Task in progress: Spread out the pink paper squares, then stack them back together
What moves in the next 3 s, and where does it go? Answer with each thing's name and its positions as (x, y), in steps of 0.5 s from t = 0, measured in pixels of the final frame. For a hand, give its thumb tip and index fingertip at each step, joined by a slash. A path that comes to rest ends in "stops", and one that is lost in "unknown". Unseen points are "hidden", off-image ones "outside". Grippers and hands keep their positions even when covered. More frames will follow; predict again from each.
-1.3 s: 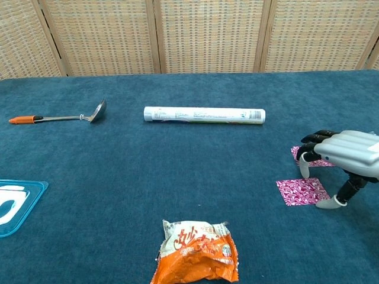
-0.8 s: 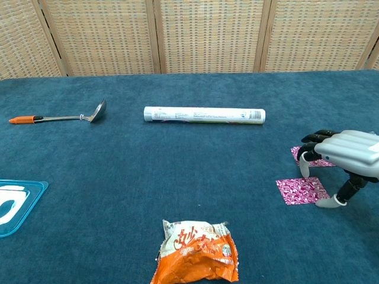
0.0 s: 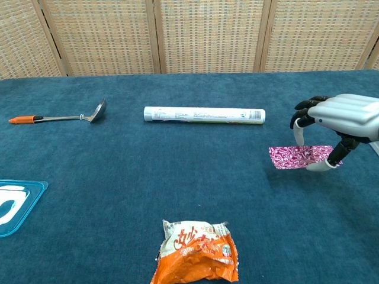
pink patterned paper square: (291, 157) (301, 151) (309, 150) (312, 153) stops
five-fingered robot hand: (308, 167)/(301, 145) (314, 161)/(308, 140) (323, 158)/(315, 137) (331, 156)/(316, 129) (341, 141)/(326, 111) outside outside

